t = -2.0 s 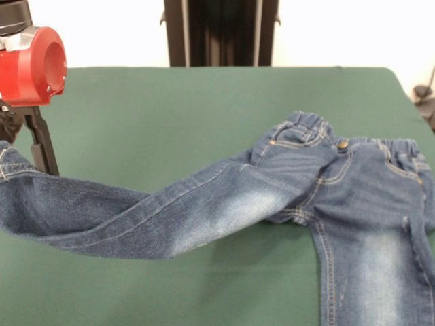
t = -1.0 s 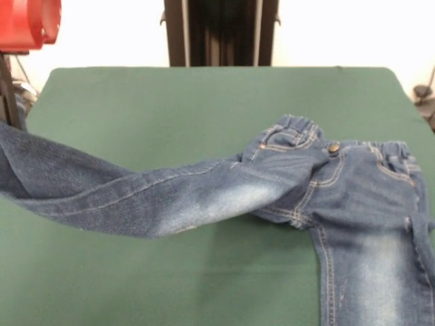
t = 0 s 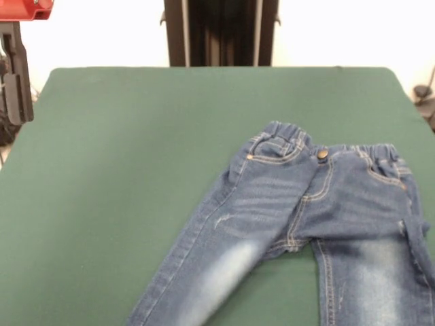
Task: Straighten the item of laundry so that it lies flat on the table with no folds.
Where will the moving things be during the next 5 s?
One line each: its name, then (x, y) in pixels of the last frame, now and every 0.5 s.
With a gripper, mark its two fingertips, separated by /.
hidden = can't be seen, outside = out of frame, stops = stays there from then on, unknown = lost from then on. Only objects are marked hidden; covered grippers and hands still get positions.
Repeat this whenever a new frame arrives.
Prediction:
gripper: (18, 120)/outside (0, 114)/outside outside (35, 91)/outside (97, 93)/(57, 88) (148, 103)/(112, 97) (173, 107)/(140, 100) (192, 110)/(161, 102) (227, 118)/(196, 110) (239, 132)/(210, 124) (233, 164)/(206, 155)

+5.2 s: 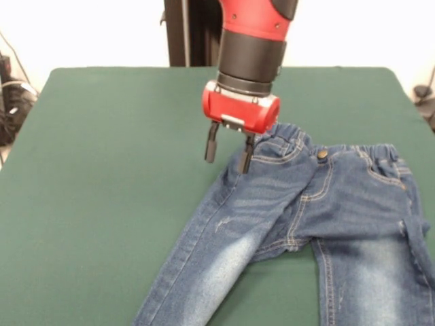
blue denim jeans: (301, 249) (301, 249) (301, 249) (302, 249) (302, 249) (302, 249) (295, 246) (230, 225) (161, 203) (152, 196) (154, 206)
gripper: (238, 170)/(215, 161) (239, 165)/(219, 155) (239, 162)/(220, 151) (250, 162)/(233, 151) (252, 164)/(236, 153) (243, 160)/(243, 160) (234, 150)/(234, 150) (126, 100)/(126, 100) (56, 53)/(56, 53) (72, 32)/(72, 31) (94, 34)/(84, 25)

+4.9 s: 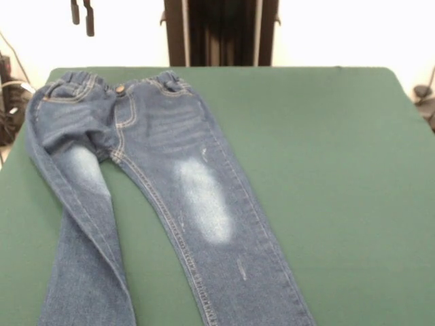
blue denim jeans: (154, 206) (154, 206) (154, 206) (154, 206) (154, 206) (154, 206) (154, 206) (155, 205) (157, 205) (159, 205) (174, 205)
gripper: (92, 34)/(82, 25) (98, 36)/(86, 27) (123, 43)/(107, 35) (165, 71)/(146, 63) (188, 103)/(170, 95) (199, 118)/(182, 110) (202, 123)/(185, 116) (192, 121)/(187, 118) (189, 120)/(189, 120) (206, 116)/(206, 116) (244, 117)/(244, 117)

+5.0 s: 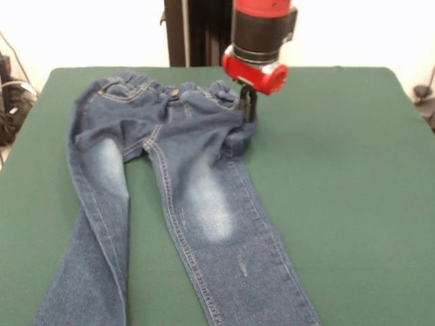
blue denim jeans: (174, 205) (184, 206) (206, 205) (231, 205) (248, 203) stops
gripper: (247, 117)/(247, 117) (268, 114)/(268, 114) (315, 102)/(315, 102) (365, 81)/(365, 81) (379, 73)/(378, 73) (375, 79)/(358, 72) (323, 77)/(309, 67) (225, 66)/(216, 55) (151, 95)/(145, 83) (159, 118)/(152, 105) (165, 121)/(157, 108)

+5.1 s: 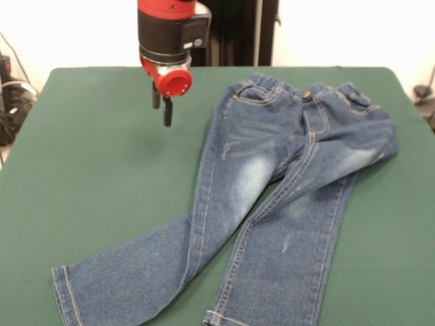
gripper: (165, 121)/(158, 108) (175, 123)/(167, 110) (197, 125)/(186, 112) (229, 108)/(213, 97) (278, 84)/(256, 78) (299, 104)/(276, 98) (313, 134)/(292, 128) (303, 138)/(283, 132) (291, 125)/(272, 119) (300, 61)/(282, 55) (315, 45)/(295, 41)

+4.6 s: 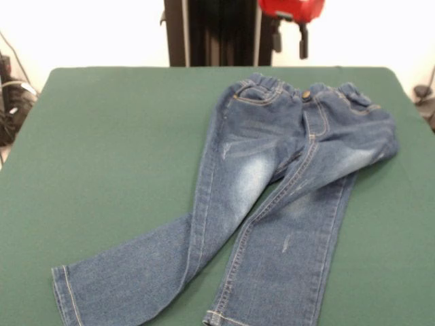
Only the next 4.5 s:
gripper: (302, 54)/(283, 48) (313, 47)/(292, 42) (295, 57)/(273, 51) (280, 97)/(258, 90) (273, 149)/(254, 141) (261, 155)/(244, 146) (258, 152)/(241, 144) (236, 136)/(218, 128) (156, 104)/(142, 94) (86, 93)/(78, 82)

